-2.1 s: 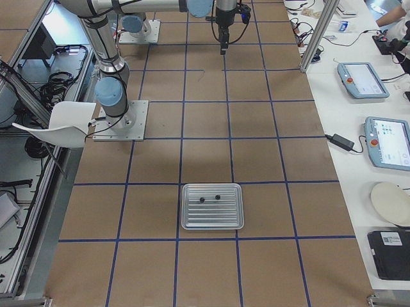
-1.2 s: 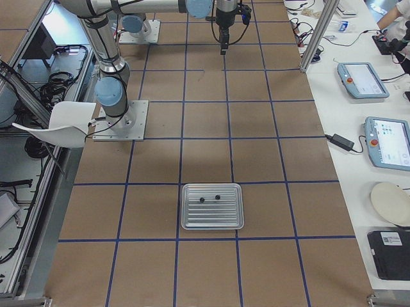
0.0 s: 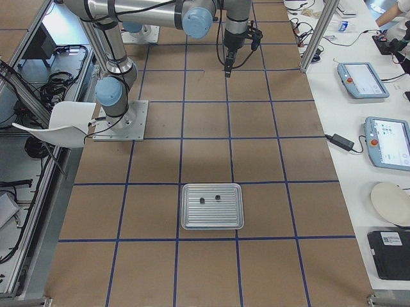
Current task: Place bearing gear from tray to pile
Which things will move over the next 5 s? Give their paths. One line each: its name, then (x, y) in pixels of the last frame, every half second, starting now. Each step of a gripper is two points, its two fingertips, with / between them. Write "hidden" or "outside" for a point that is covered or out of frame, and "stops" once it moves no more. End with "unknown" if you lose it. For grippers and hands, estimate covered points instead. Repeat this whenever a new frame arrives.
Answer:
small black bearing gear: (202, 200) (202, 200) (202, 200) (202, 200) (202, 200) (202, 200) (202, 200) (202, 200) (202, 201) (203, 201) (216, 158)
robot's right gripper: (232, 62)/(228, 75) (230, 89)/(227, 104) (219, 141)/(218, 161) (209, 184)/(208, 204) (205, 188)/(204, 207) (204, 189)/(205, 206) (203, 191)/(204, 206) (203, 192)/(204, 206) (203, 196)/(203, 203) (203, 195)/(203, 200) (218, 155)/(218, 159)

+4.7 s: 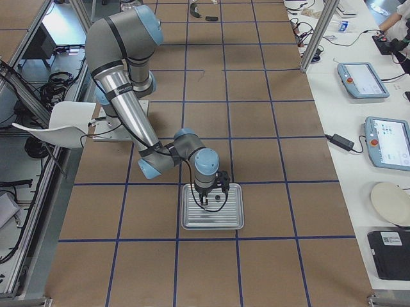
small black bearing gear: (203, 201) (223, 132) (222, 95) (209, 66) (205, 60) (207, 63) hidden hidden hidden (207, 63) (207, 63)
robot's left gripper: outside outside outside outside outside outside outside/(220, 7) (219, 23)/(216, 32) (215, 42)/(211, 51) (211, 53)/(208, 60) (209, 57)/(207, 61)
robot's right gripper: (205, 189)/(206, 193) (223, 131)/(223, 135) (219, 80)/(219, 83) (206, 58)/(206, 60) (208, 54)/(207, 58) (223, 55)/(221, 66) (230, 80)/(229, 93) (226, 120)/(226, 135) (220, 163)/(221, 180) (219, 185)/(222, 203) (218, 190)/(221, 204)

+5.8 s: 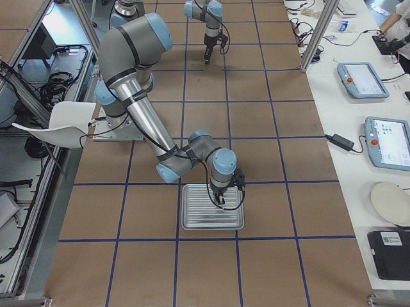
small black bearing gear: (207, 63) (214, 42) (220, 21) (225, 6) hidden hidden hidden hidden hidden hidden hidden
small black bearing gear: (218, 199) (224, 177) (229, 155) (232, 128) (228, 89) (220, 74) (212, 59) (210, 54) stops
robot's left gripper: (208, 59)/(207, 61) (210, 55)/(210, 58) (224, 27)/(223, 29) (224, 0)/(224, 2) outside (214, 0)/(214, 2) (213, 5)/(213, 7) (212, 6)/(212, 8) outside/(214, 5) (225, 1)/(223, 9) (224, 23)/(222, 31)
robot's right gripper: (215, 193)/(217, 202) (216, 195)/(218, 200) (221, 175)/(222, 180) (231, 130)/(232, 134) (226, 85)/(226, 88) (211, 58)/(210, 61) (208, 49)/(207, 52) (224, 47)/(223, 58) (228, 51)/(226, 63) (222, 41)/(221, 54) (226, 38)/(225, 51)

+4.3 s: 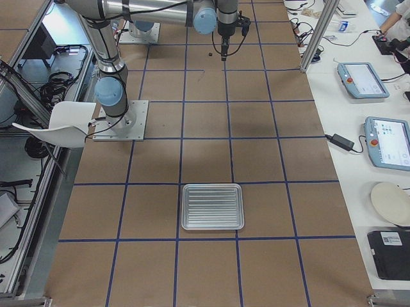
robot's left gripper: outside/(218, 5) (227, 12)/(224, 19) (217, 33)/(216, 41) (214, 40)/(212, 49) (212, 44)/(210, 52) (211, 47)/(210, 54) (211, 48)/(210, 54) (211, 49)/(210, 54) (215, 44)/(215, 46) (225, 15)/(225, 17) outside
robot's right gripper: (224, 46)/(223, 58) (224, 37)/(224, 50) (225, 39)/(226, 52) (223, 42)/(226, 54) (225, 37)/(228, 49) (227, 40)/(229, 52) (226, 39)/(228, 52) (224, 39)/(225, 52) stops

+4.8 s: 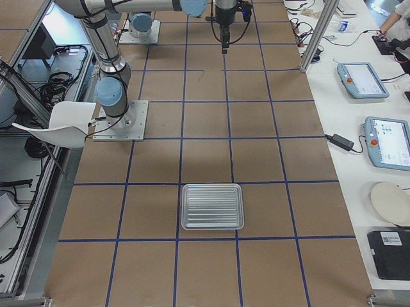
robot's left gripper: (224, 2)/(224, 4) outside (216, 3)/(216, 4) (213, 5)/(213, 7) (211, 7)/(211, 8) (210, 7)/(210, 8) (214, 1)/(213, 5) outside outside outside outside

